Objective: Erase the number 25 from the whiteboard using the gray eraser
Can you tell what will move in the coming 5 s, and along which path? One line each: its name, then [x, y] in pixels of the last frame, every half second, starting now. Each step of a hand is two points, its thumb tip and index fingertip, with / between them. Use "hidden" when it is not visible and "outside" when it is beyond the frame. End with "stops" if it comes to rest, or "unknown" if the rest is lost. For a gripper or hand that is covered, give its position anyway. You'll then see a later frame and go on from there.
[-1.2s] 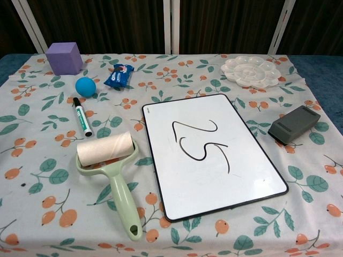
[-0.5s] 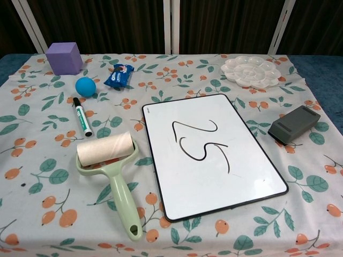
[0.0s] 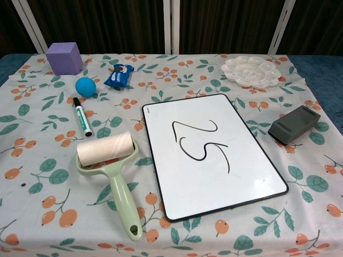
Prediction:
gray eraser: [294, 125] [293, 124] [287, 122] [290, 124] [293, 123] [274, 124] [241, 150] [232, 150] [217, 138] [202, 120] [191, 114]
five-fingered robot hand: outside [314, 130]/[281, 86] [291, 129]/[265, 102] [295, 134]/[275, 114] [296, 134]/[280, 115] [278, 135]/[260, 115] [249, 161]/[225, 142] [238, 161]/[217, 142] [222, 148]/[204, 130] [207, 129]/[192, 110] [196, 123]/[182, 103]

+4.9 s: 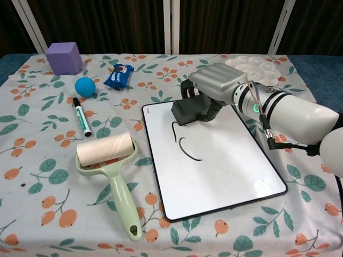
gray eraser: [193, 109] [182, 131] [201, 152] [206, 154] [184, 122] [192, 122] [244, 152] [263, 162] [275, 168] [319, 81] [309, 107]
five-fingered robot hand: [198, 118]/[185, 99] [188, 139]/[172, 121] [207, 161]/[187, 143] [212, 163]/[192, 145] [189, 131]/[174, 112] [198, 131]/[181, 113] [249, 161]/[228, 142] [270, 174]/[245, 154] [284, 181]/[256, 160] [323, 94]/[308, 67] [310, 117]/[296, 96]

